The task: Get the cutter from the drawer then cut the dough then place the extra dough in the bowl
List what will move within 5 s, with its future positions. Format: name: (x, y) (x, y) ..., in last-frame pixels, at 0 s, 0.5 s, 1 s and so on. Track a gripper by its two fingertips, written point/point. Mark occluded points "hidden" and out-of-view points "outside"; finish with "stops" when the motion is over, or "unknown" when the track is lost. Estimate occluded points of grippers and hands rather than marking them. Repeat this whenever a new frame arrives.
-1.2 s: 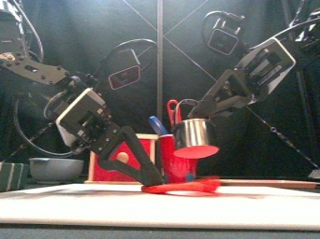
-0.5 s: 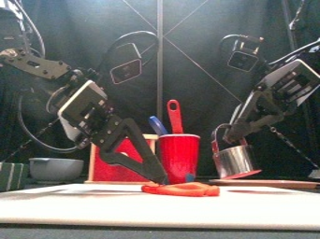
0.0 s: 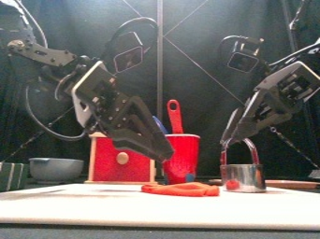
red dough ring: (181, 189) (181, 189) (181, 189) (181, 189) (181, 189) (181, 189) (166, 167) (141, 140) (95, 108) (76, 111) (64, 140)
left gripper: (166, 160)/(171, 154) (180, 167)/(186, 164) (189, 181)/(191, 178) (190, 183)/(193, 180) (191, 186)/(194, 183) (193, 188)/(196, 186) (171, 152)/(175, 149) (141, 115)/(145, 113) (95, 88)/(99, 86) (77, 95)/(81, 92) (65, 119)/(70, 116)
right gripper: (230, 145)/(222, 143) (220, 128)/(215, 124) (223, 132)/(218, 128) (225, 134)/(219, 130) (226, 135)/(221, 131) stops

